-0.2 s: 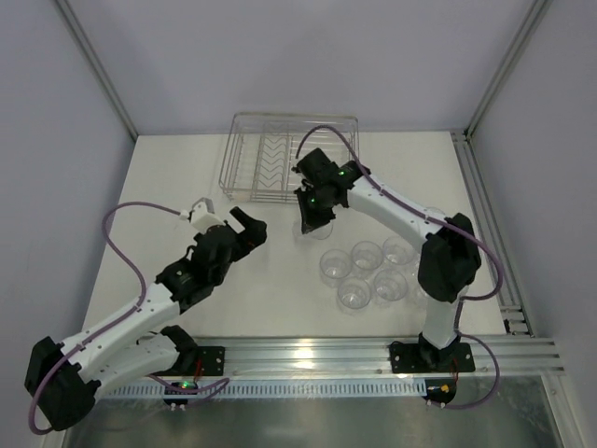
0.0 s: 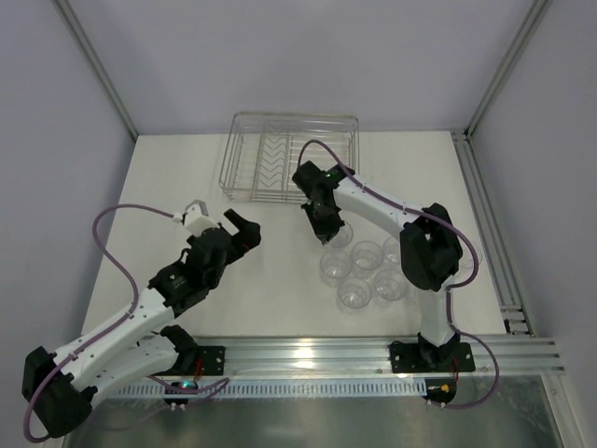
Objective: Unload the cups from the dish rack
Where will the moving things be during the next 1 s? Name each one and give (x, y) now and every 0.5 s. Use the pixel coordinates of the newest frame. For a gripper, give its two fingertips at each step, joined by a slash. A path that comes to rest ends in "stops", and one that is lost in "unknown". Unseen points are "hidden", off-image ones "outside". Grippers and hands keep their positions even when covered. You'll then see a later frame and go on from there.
robot's left gripper: (231, 240)/(256, 224) (225, 242)/(252, 227) (224, 230)/(253, 217)
robot's right gripper: (324, 242)/(325, 242) (329, 248)/(344, 242) (313, 212)/(345, 203)

